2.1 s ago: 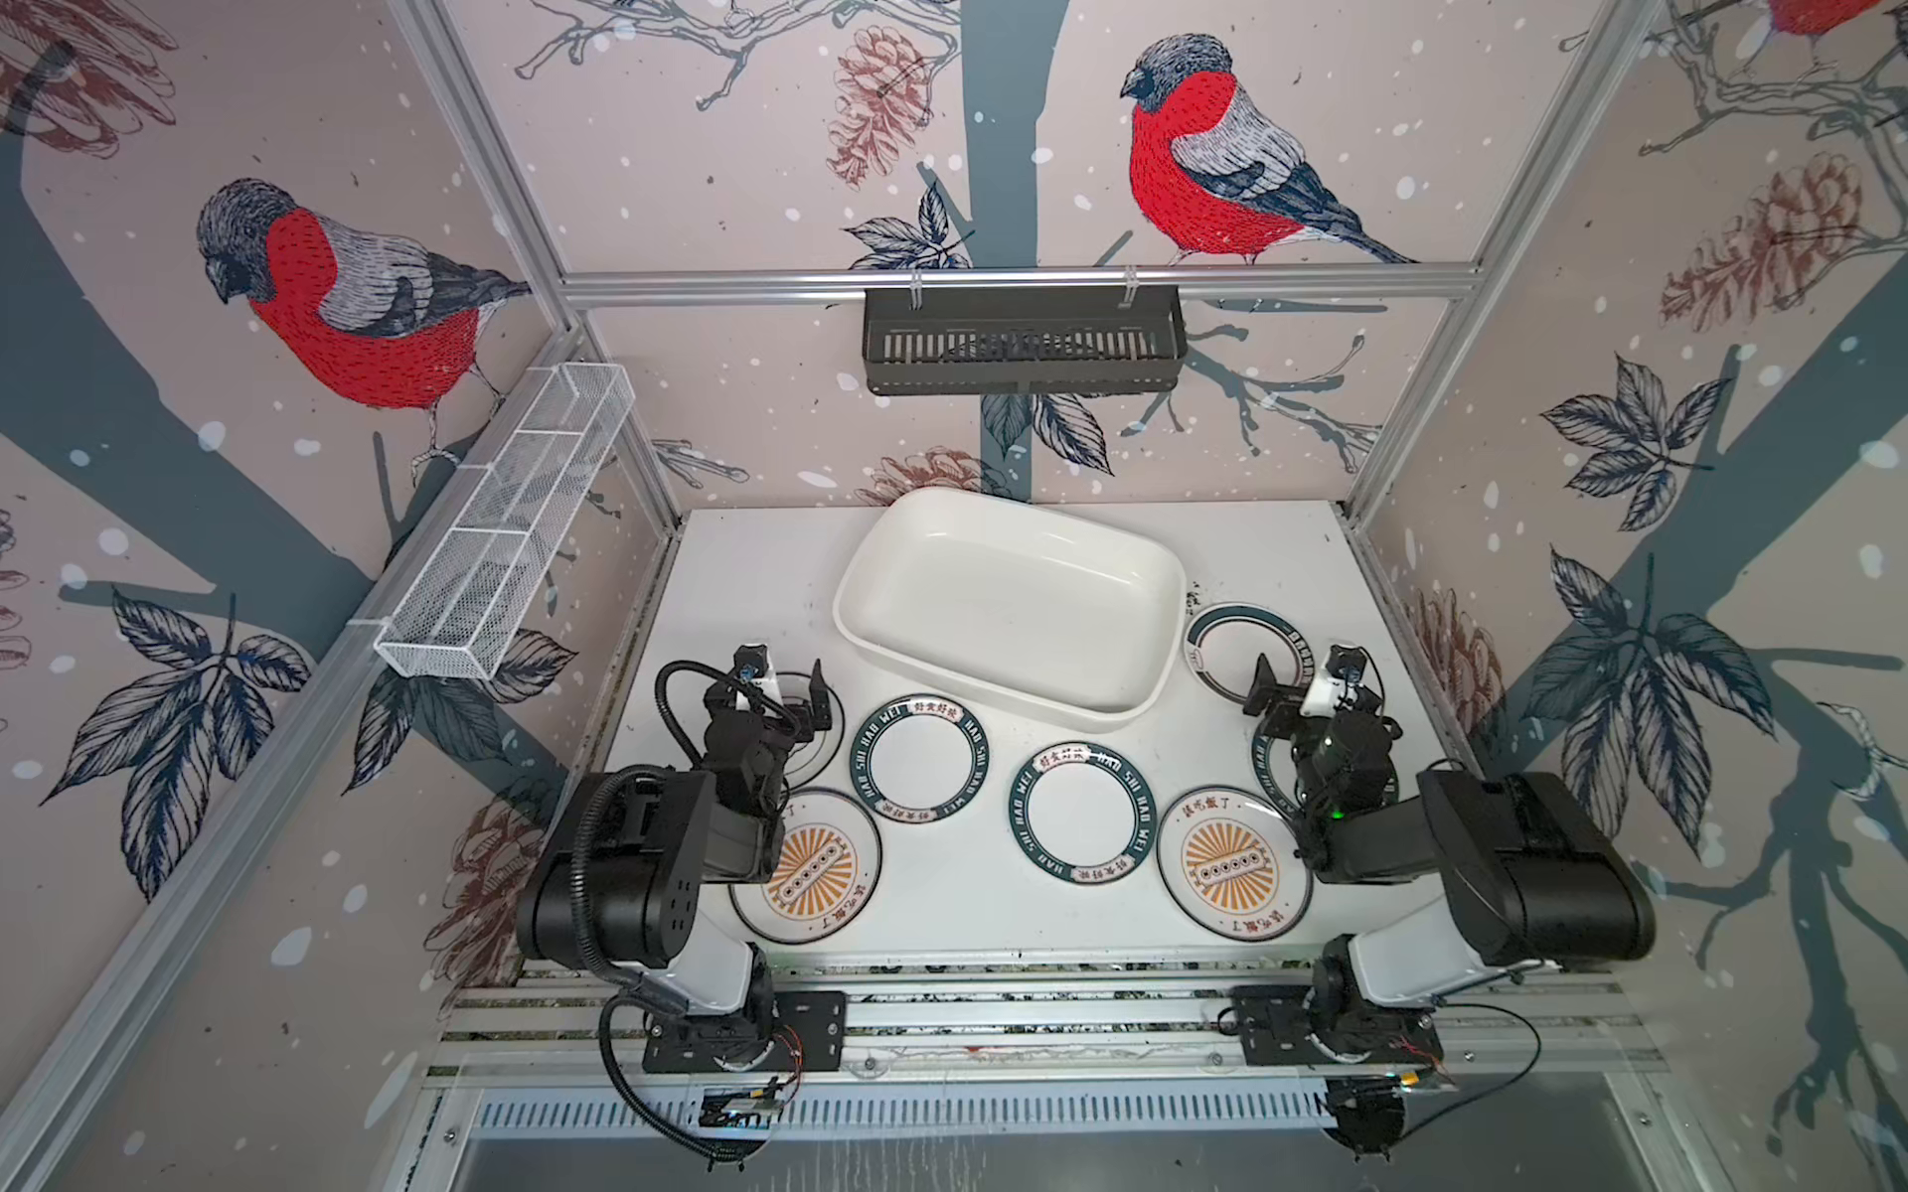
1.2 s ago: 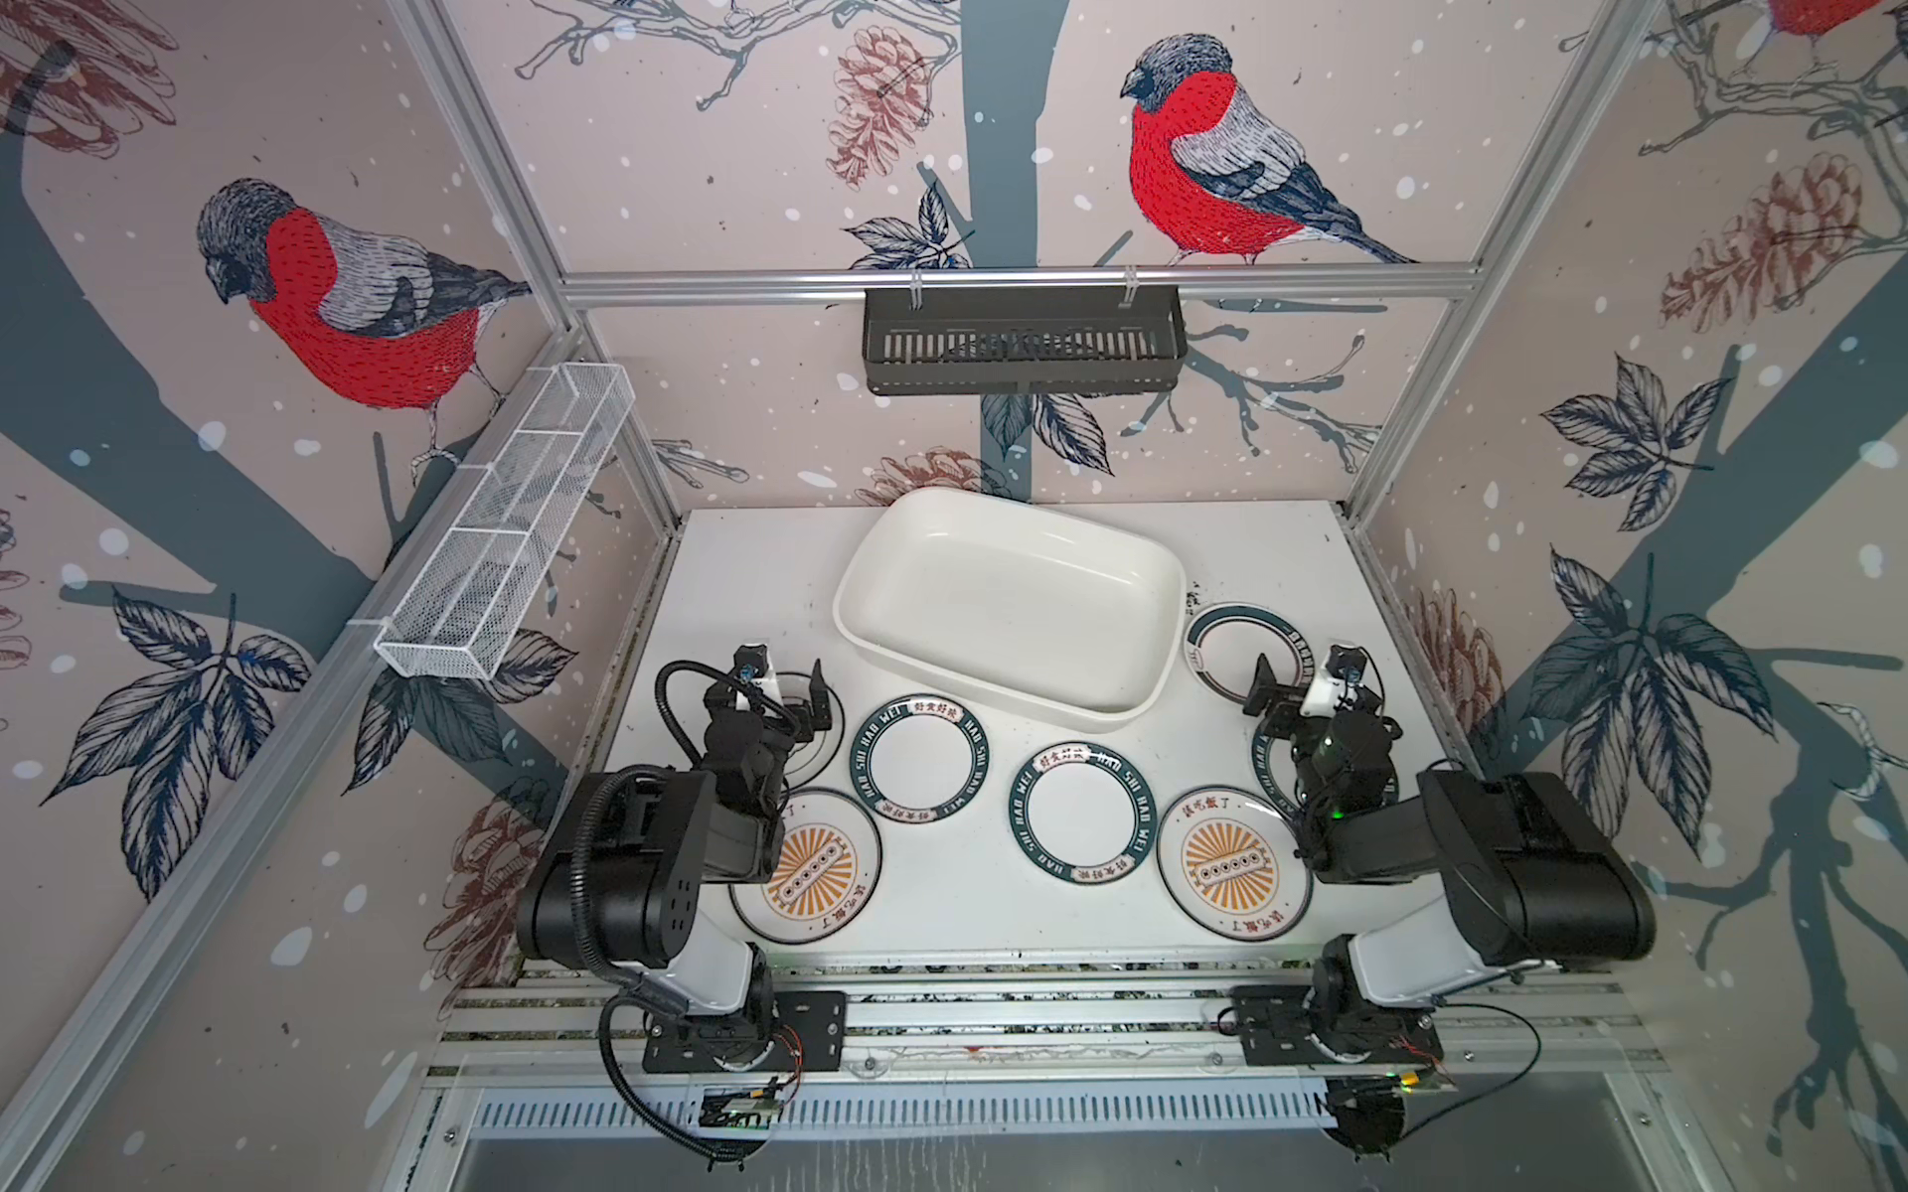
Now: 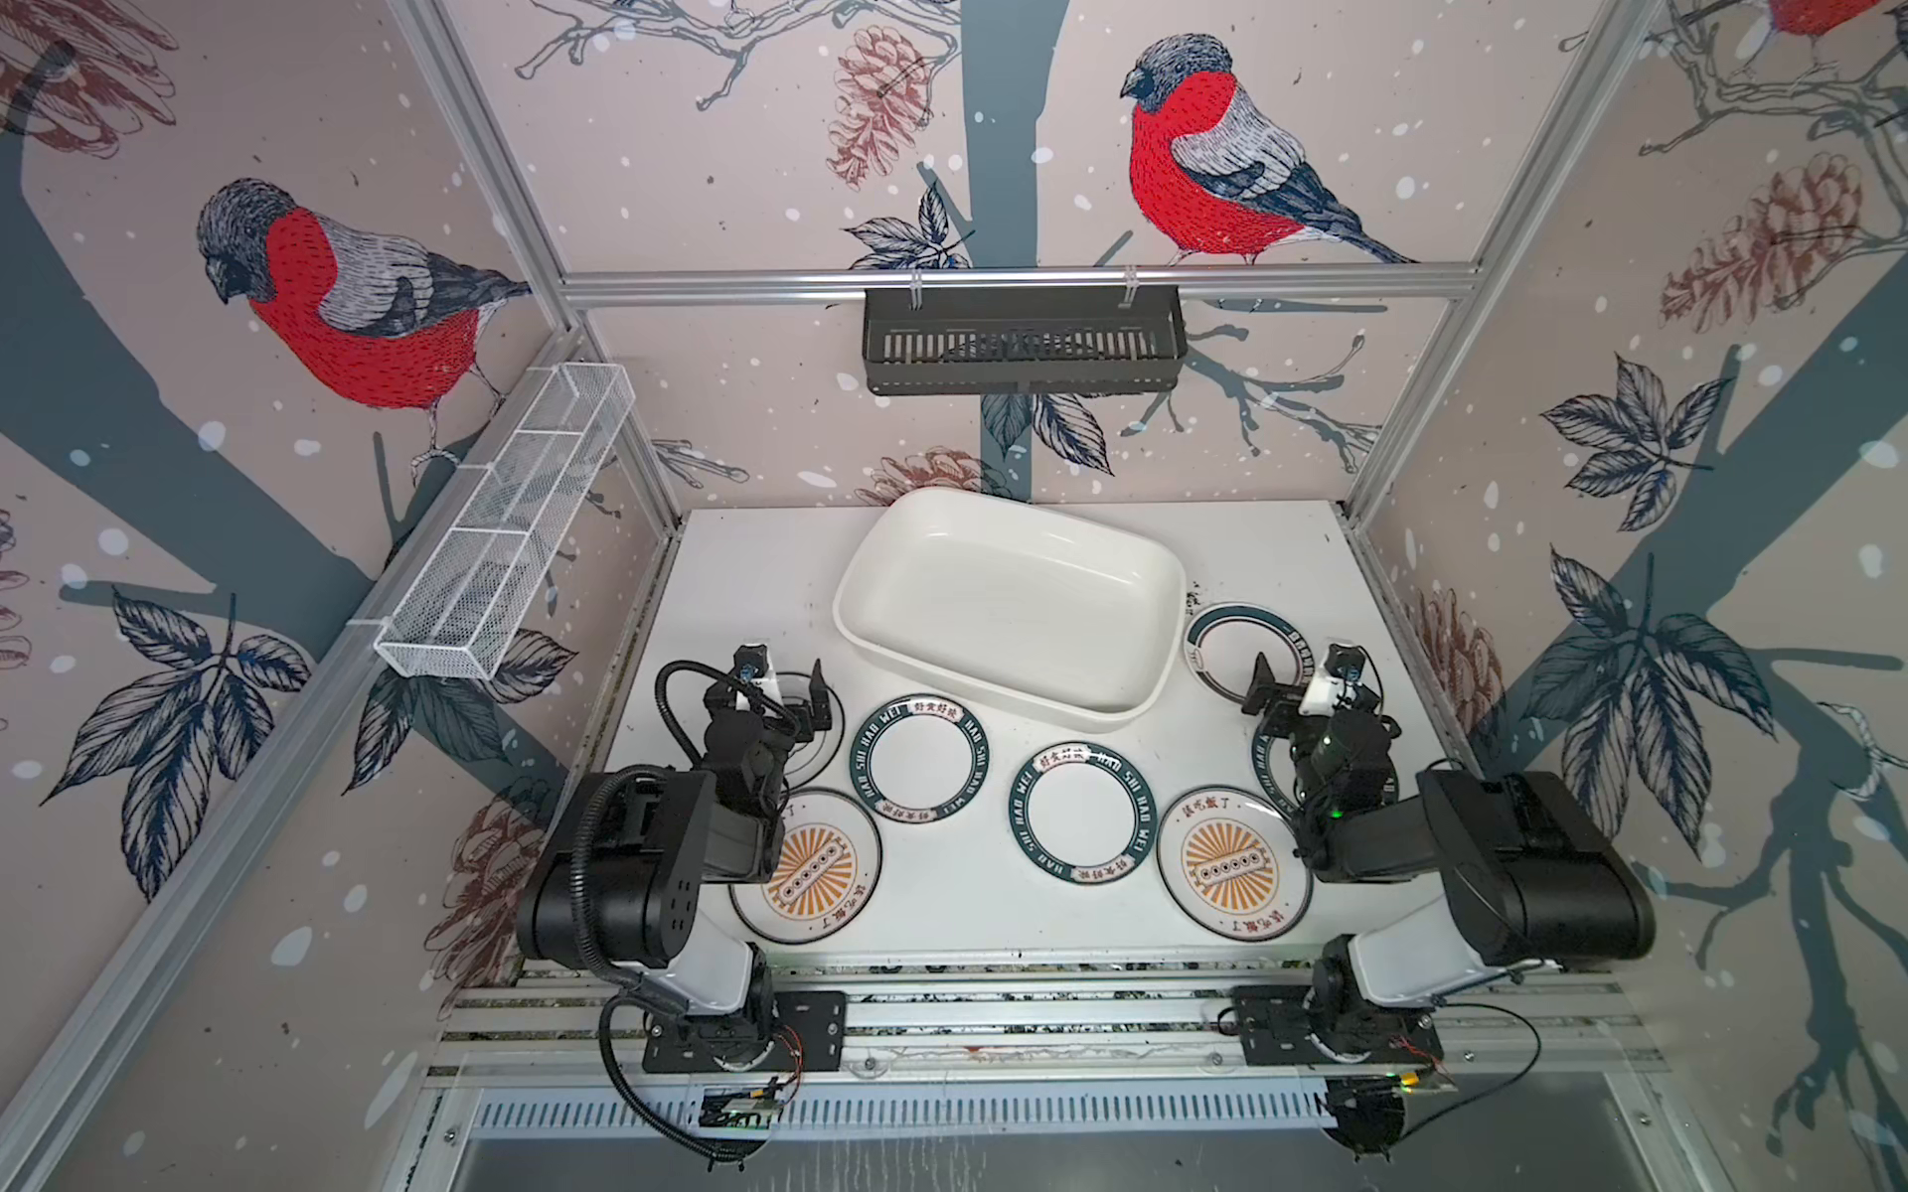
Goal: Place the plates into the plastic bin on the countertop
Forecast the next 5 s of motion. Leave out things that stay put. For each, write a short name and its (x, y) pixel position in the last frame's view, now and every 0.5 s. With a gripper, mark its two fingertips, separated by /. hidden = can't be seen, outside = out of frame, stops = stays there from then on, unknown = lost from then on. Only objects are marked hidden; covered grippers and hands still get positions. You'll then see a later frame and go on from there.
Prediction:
robot's left gripper: (742, 666)/(816, 663) (736, 648)/(812, 646) (761, 607)/(833, 619) (779, 601)/(849, 620) (803, 610)/(867, 635) (830, 625)/(888, 655) (852, 636)/(906, 668) (856, 637)/(910, 669) (862, 639)/(915, 672) (870, 643)/(922, 677) (877, 647)/(927, 684)
robot's right gripper: (1261, 655)/(1332, 666) (1261, 655)/(1332, 666) (1261, 654)/(1332, 665) (1272, 590)/(1347, 609) (1243, 570)/(1303, 596) (1210, 624)/(1253, 660) (1184, 665)/(1219, 707) (1184, 655)/(1215, 700) (1193, 635)/(1224, 681) (1229, 630)/(1262, 676) (1305, 643)/(1330, 683)

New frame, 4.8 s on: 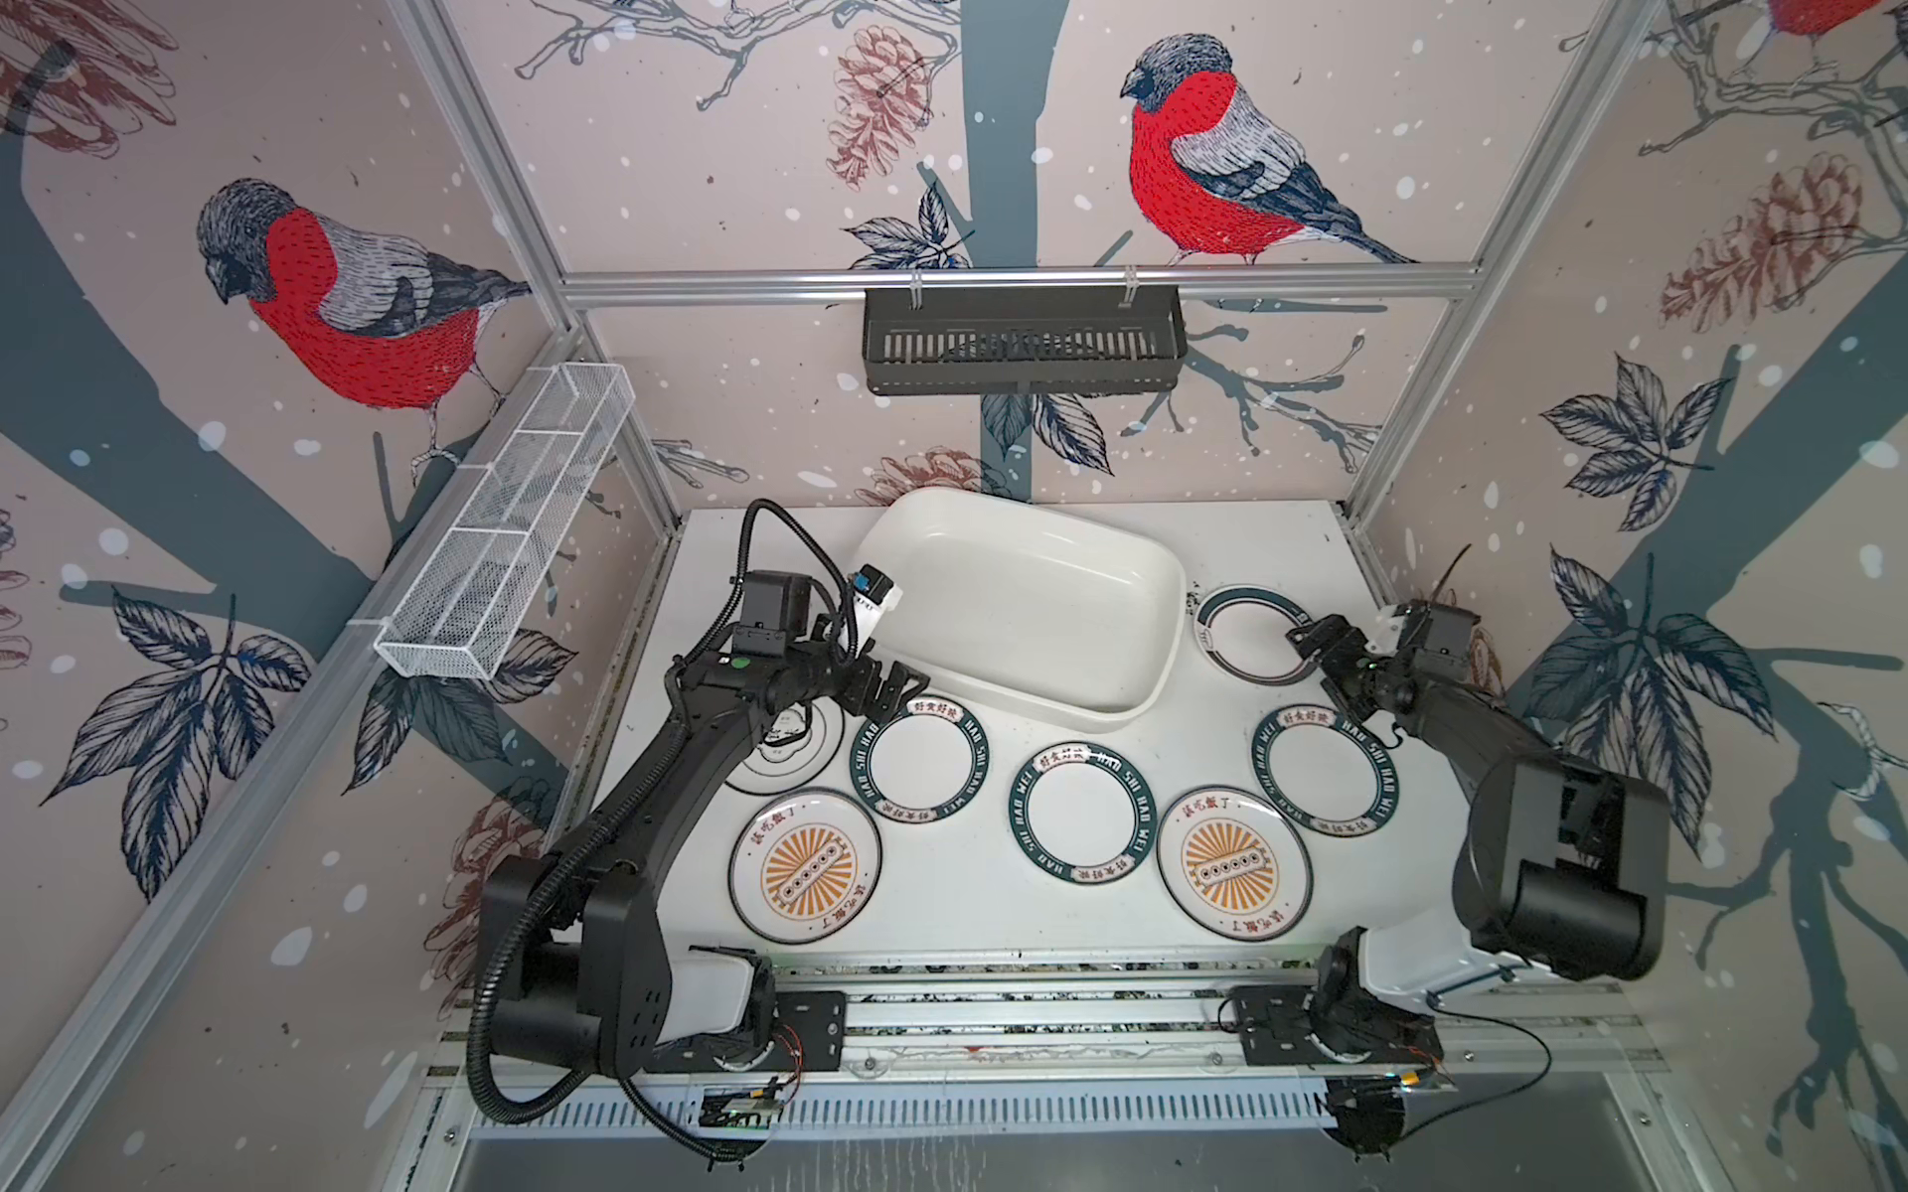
plate with green and red rim: (1258, 635) (1258, 635) (1258, 635) (1258, 635) (1252, 632) (1258, 617) (1269, 579) (1206, 564) (1093, 565) (981, 566) (949, 576)
robot's left gripper: (875, 645)/(926, 681) (877, 646)/(927, 685) (876, 635)/(923, 682) (876, 637)/(924, 683) (879, 642)/(926, 686) (865, 625)/(918, 667) (846, 596)/(907, 631) (841, 596)/(904, 627) stops
robot's right gripper: (1293, 631)/(1322, 675) (1311, 647)/(1333, 684) (1310, 645)/(1325, 673) (1304, 642)/(1312, 659) (1305, 650)/(1307, 654) (1313, 639)/(1313, 641) (1333, 608)/(1333, 609) (1262, 564)/(1262, 566) (1107, 560)/(1108, 561) (1030, 567)/(1031, 568) (994, 571)/(995, 572)

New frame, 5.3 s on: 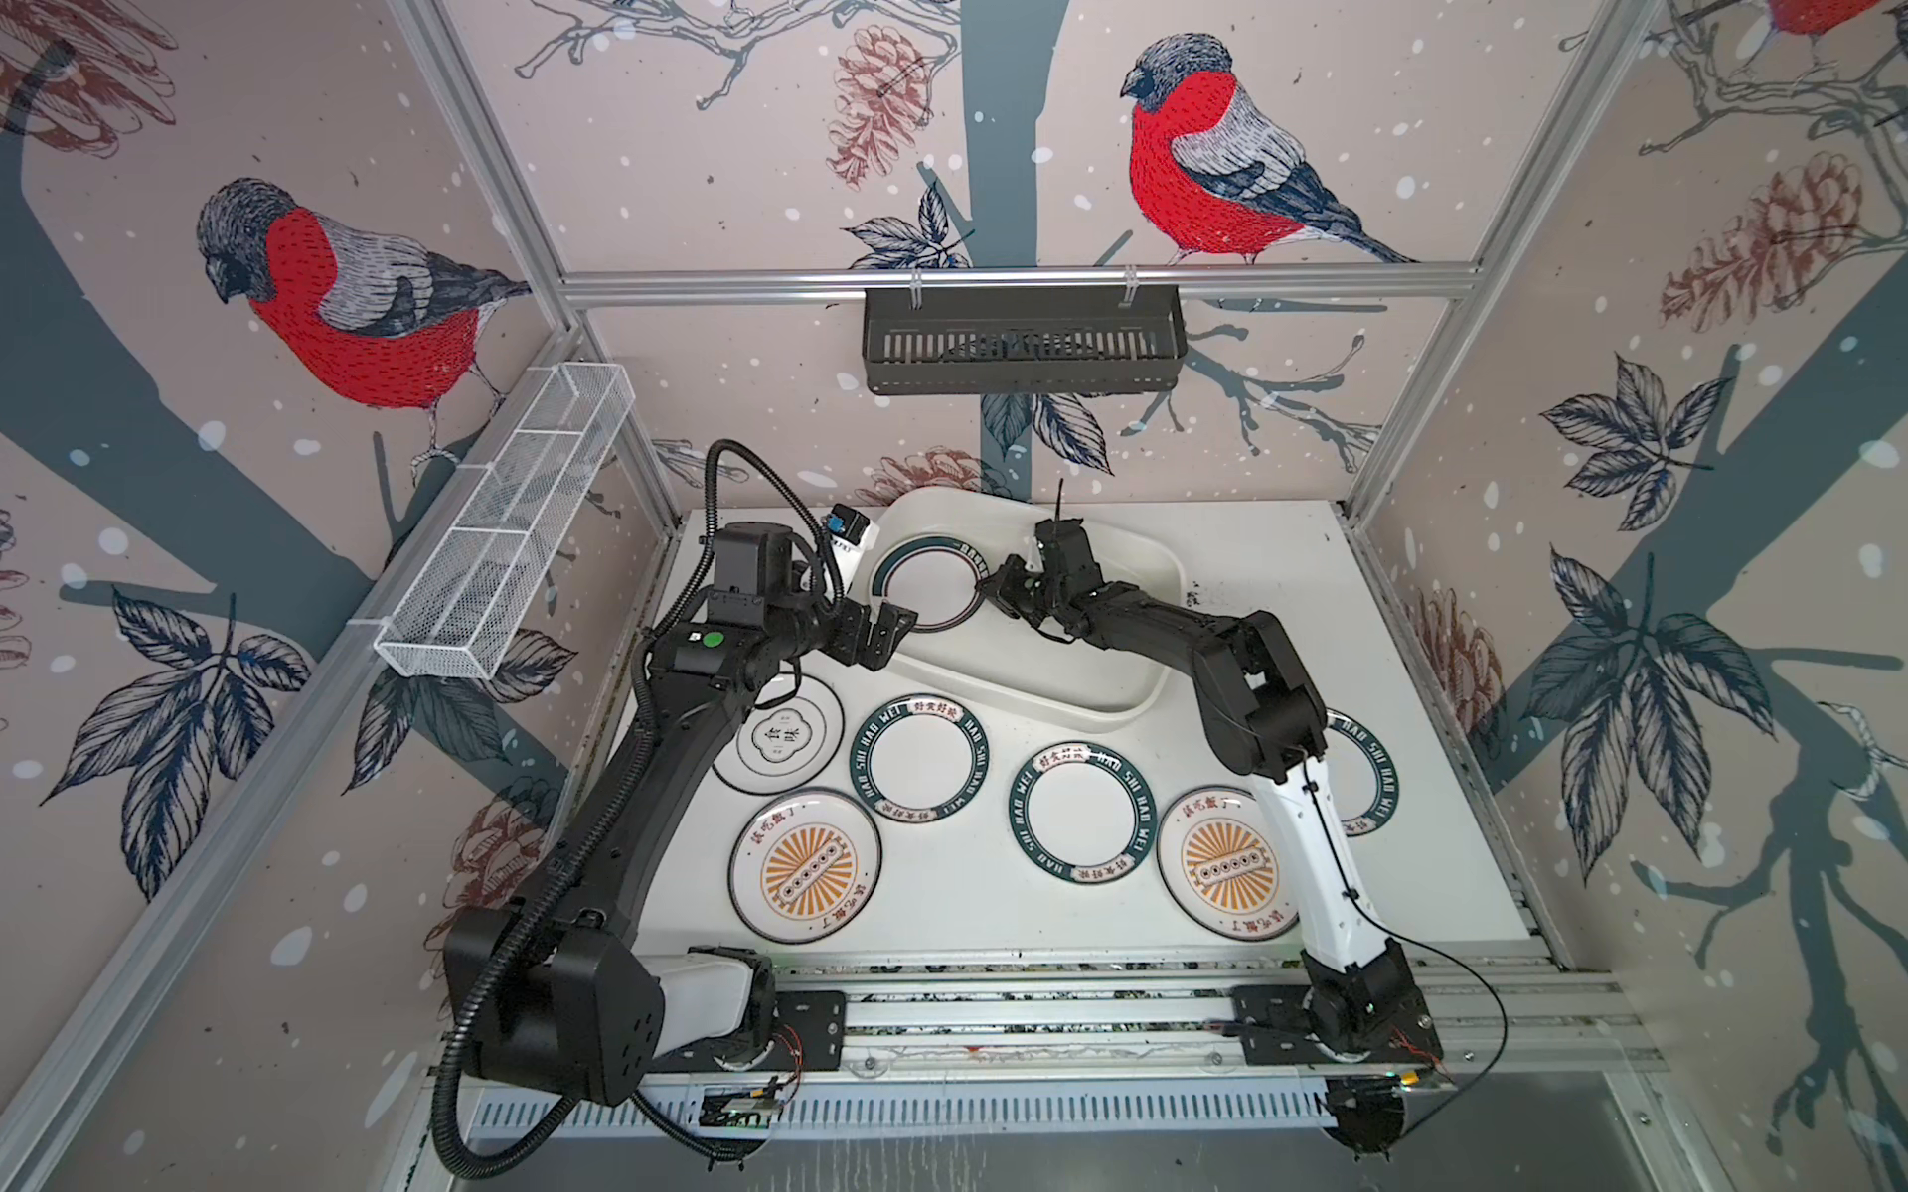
robot's right gripper: (981, 581)/(982, 583) (978, 589)/(981, 591) (976, 587)/(985, 596) (972, 583)/(983, 594) (974, 578)/(988, 593) (998, 552)/(1017, 568) (1044, 529)/(1068, 542) (1207, 606)/(1233, 625) (1346, 704)/(1371, 735) (1412, 772)/(1430, 811) (1392, 788)/(1406, 824)

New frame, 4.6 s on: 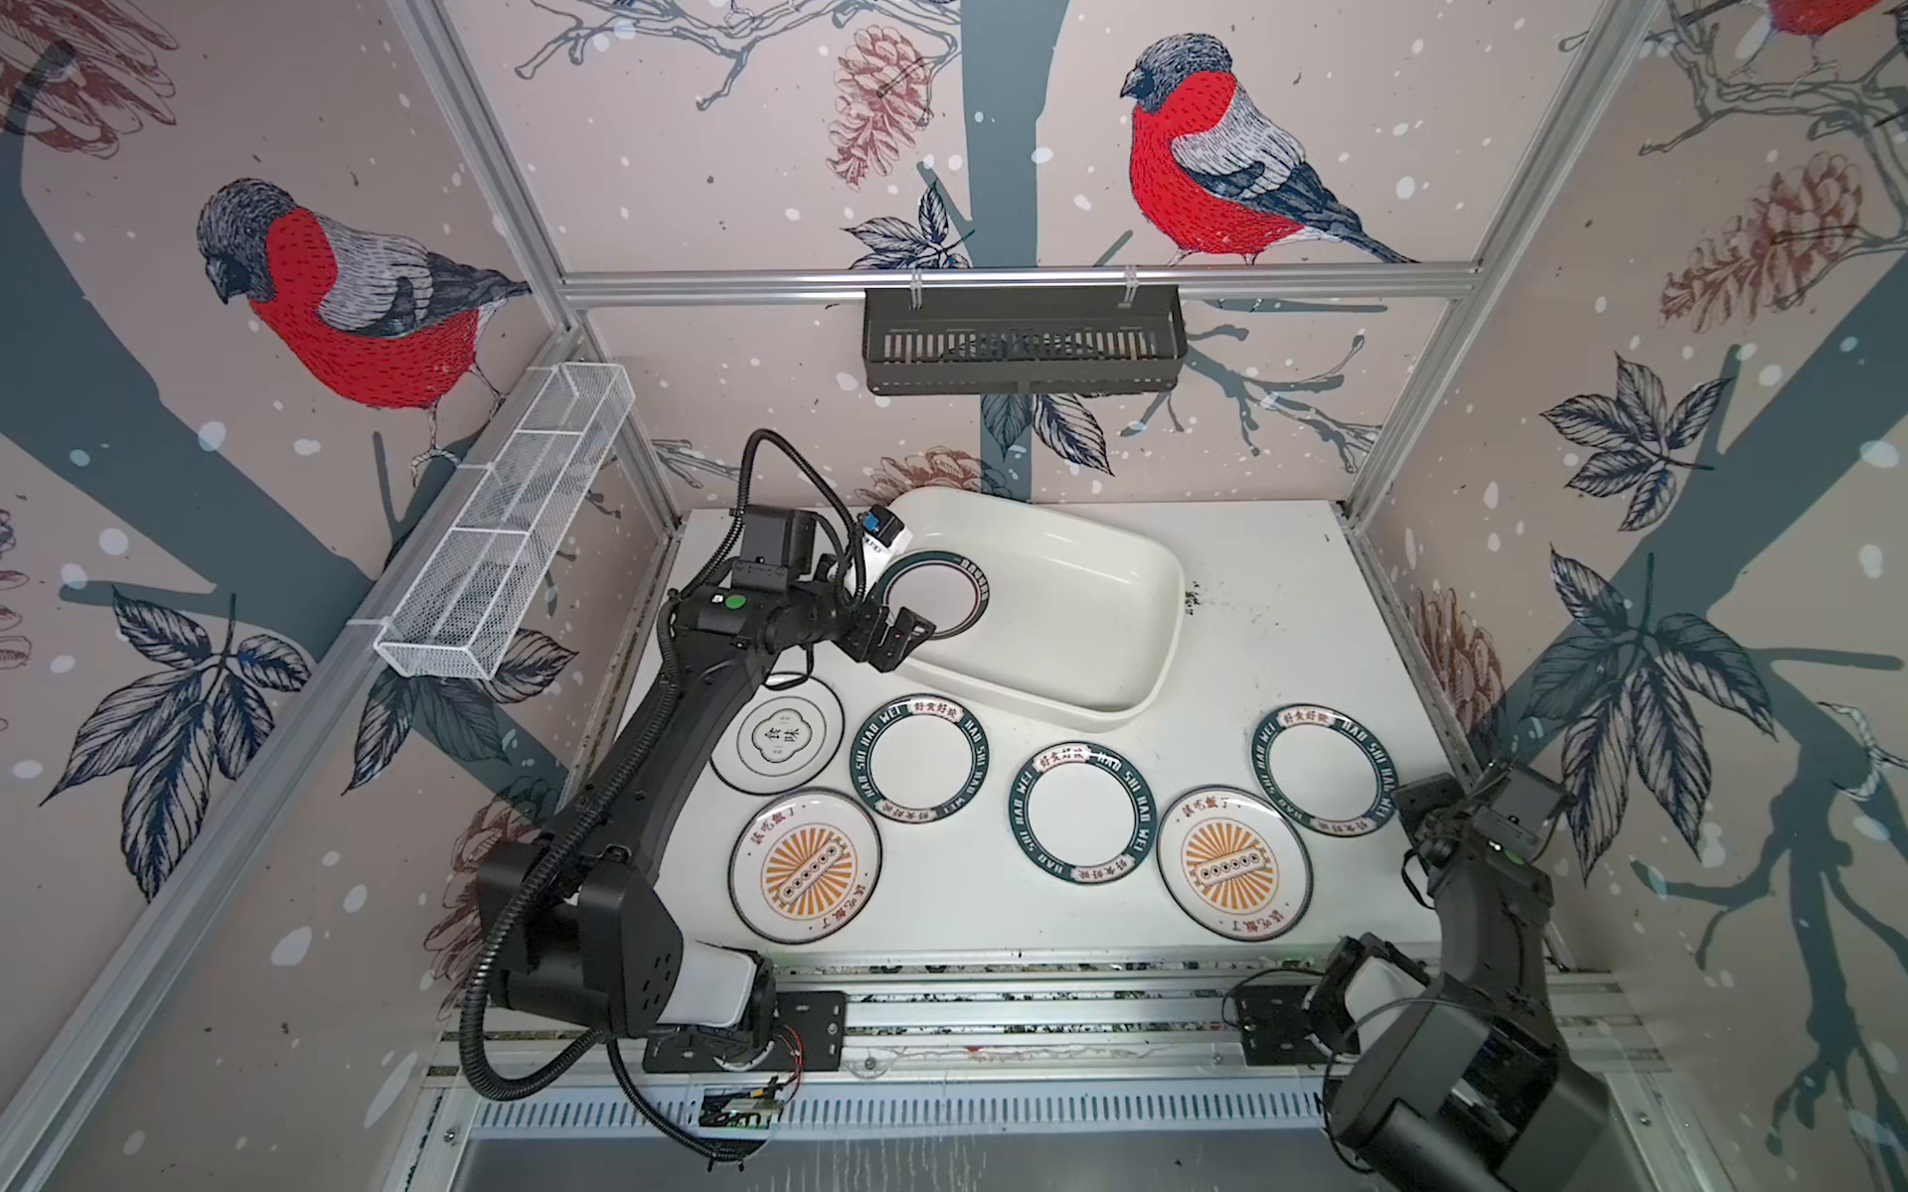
plate with lettered green rim: (1324, 769) (1322, 766) (1320, 762) (1304, 748) (1290, 735) (1287, 730) (1298, 716) (1309, 701) (1307, 662) (1272, 614) (1186, 574)
robot's right gripper: (1414, 784)/(1432, 823) (1383, 791)/(1396, 825) (1359, 782)/(1369, 811) (1340, 769)/(1346, 788) (1333, 772)/(1336, 782) (1330, 775)/(1331, 778) (1342, 763)/(1342, 765) (1359, 739)/(1359, 741) (1361, 698)/(1362, 700) (1330, 648)/(1331, 650) (1243, 598)/(1244, 600)

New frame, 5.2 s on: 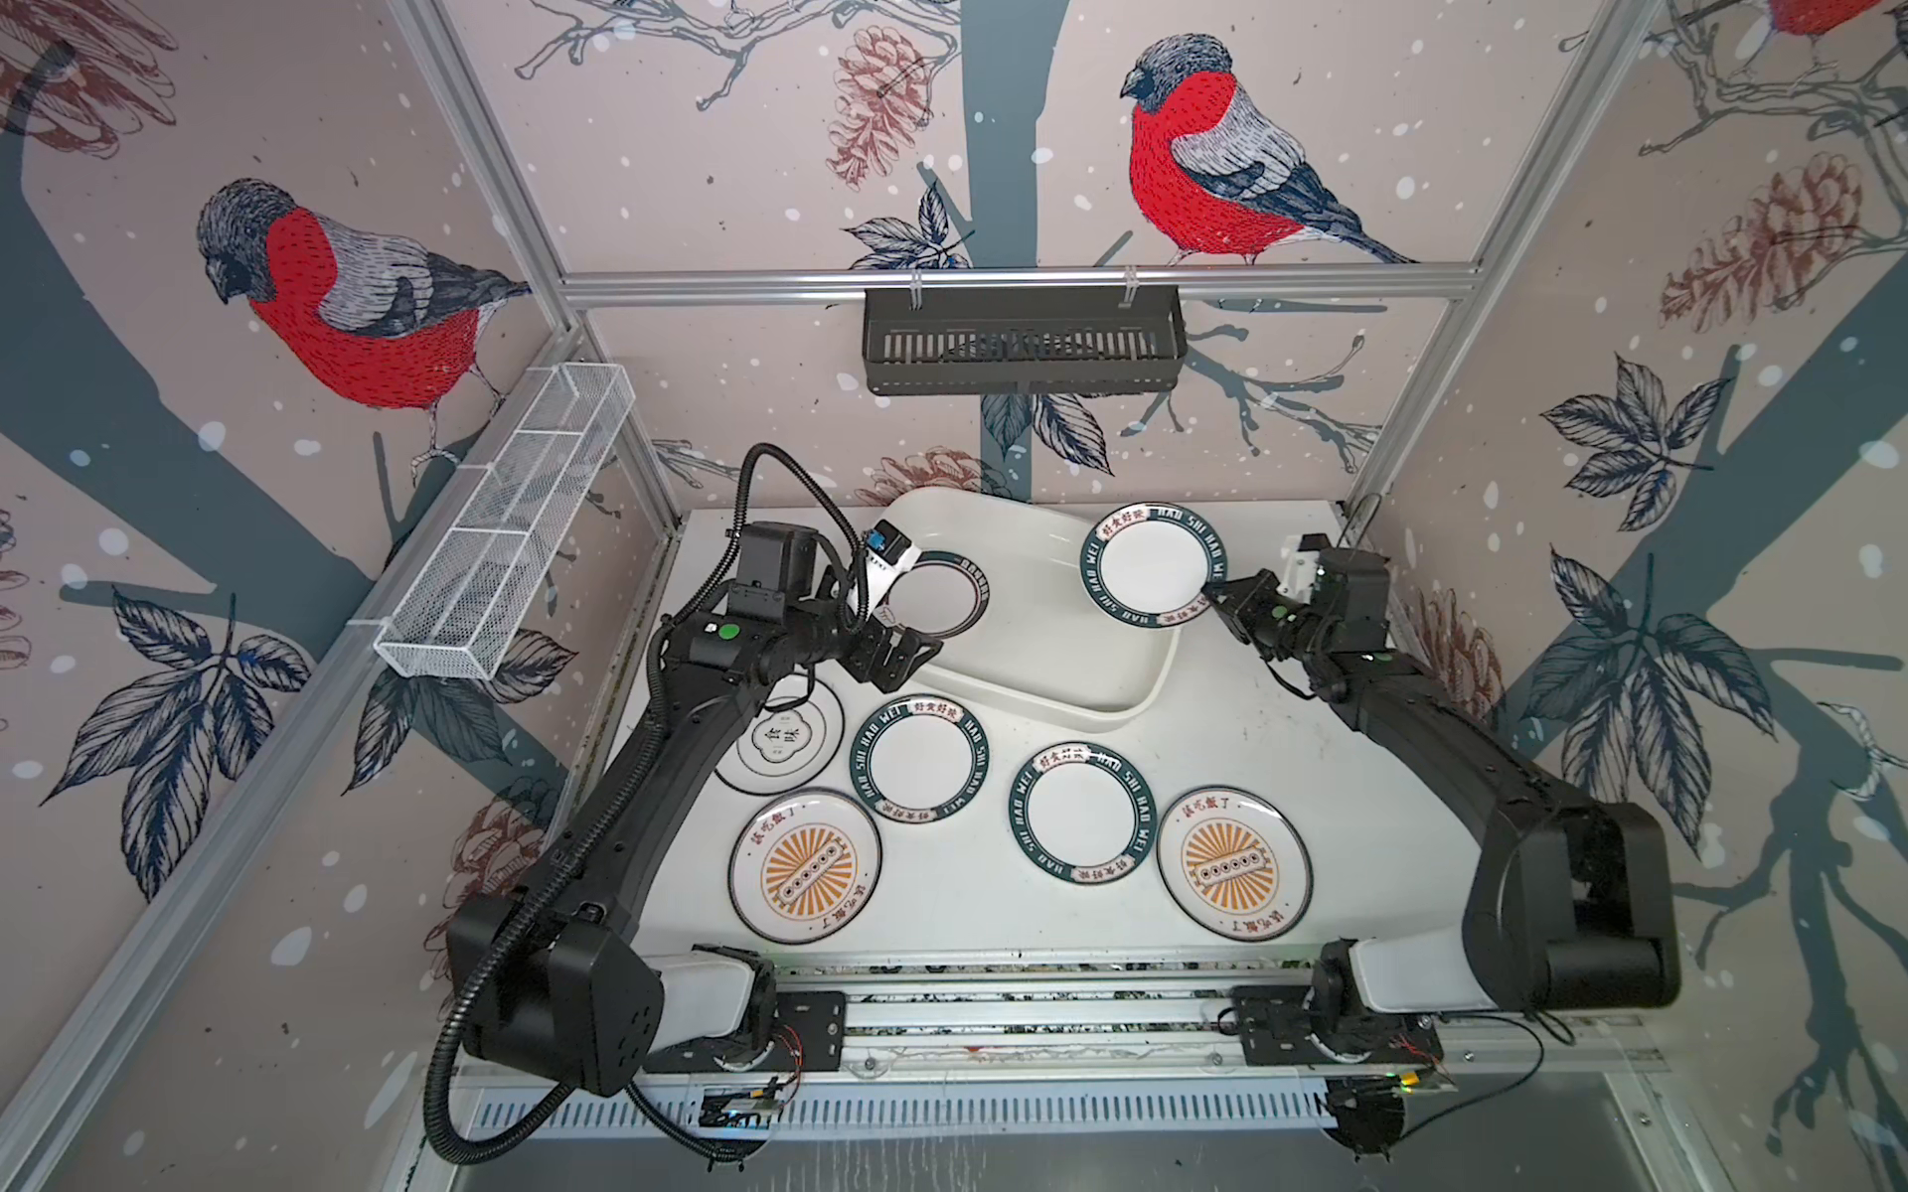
plate with lettered green rim: (1151, 563) (1051, 570) (985, 573) (971, 582) (966, 587) (964, 587) (961, 587) (954, 587) (945, 587) stops
robot's right gripper: (1206, 587)/(1207, 589) (1092, 581)/(1094, 582) (1033, 579)/(1035, 580) (1018, 582)/(1019, 583) (1013, 586)/(1014, 587) (1011, 585)/(1012, 586) (1006, 583)/(1008, 585) (1000, 586)/(1004, 588) stops

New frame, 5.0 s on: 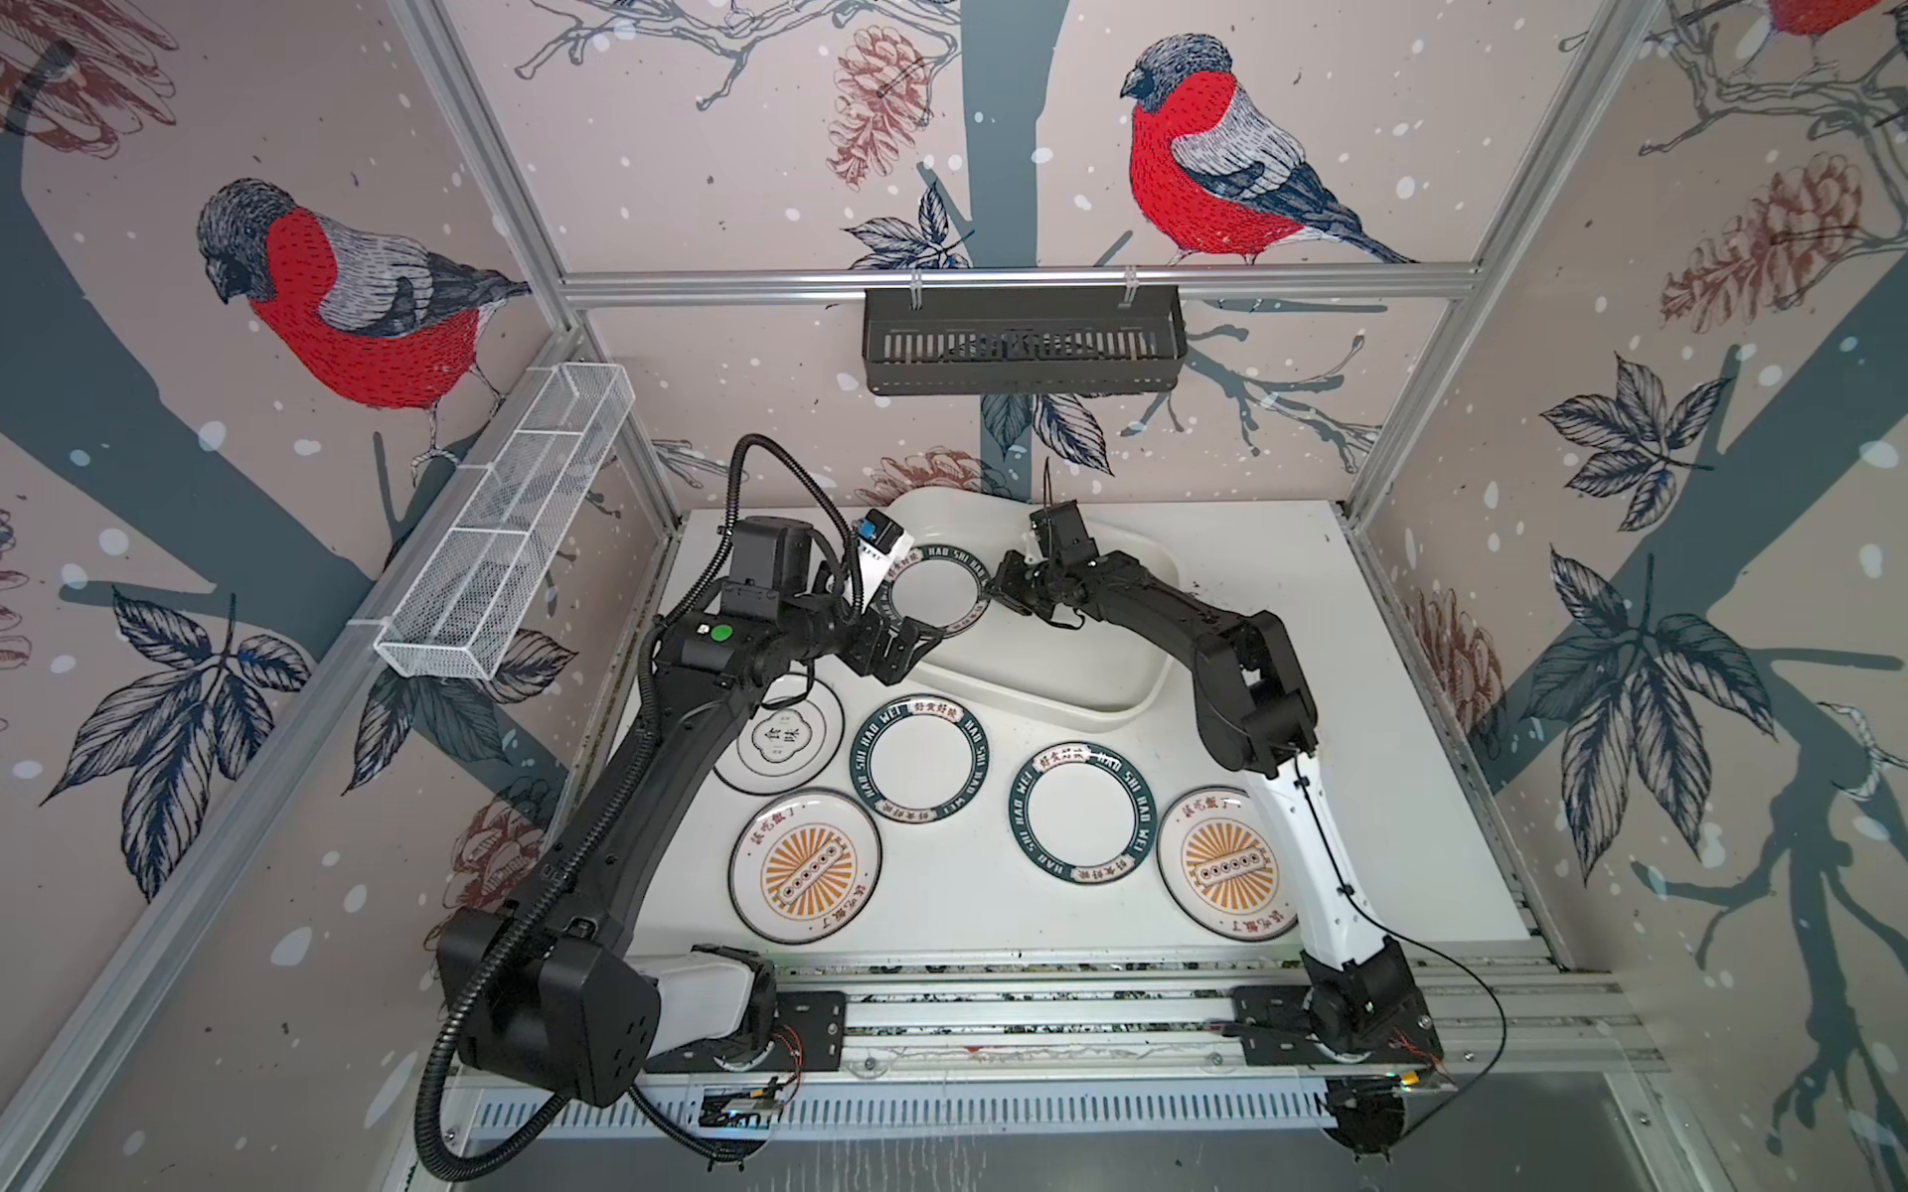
robot's right gripper: (986, 585)/(991, 589) (985, 585)/(991, 588) (1013, 534)/(1026, 542) (1098, 610)/(1116, 619) (1135, 734)/(1156, 744) (1130, 843)/(1157, 852) (1144, 912)/(1177, 923) (1157, 926)/(1192, 935) (1162, 920)/(1196, 928) (1155, 927)/(1183, 934) (1150, 931)/(1179, 938)

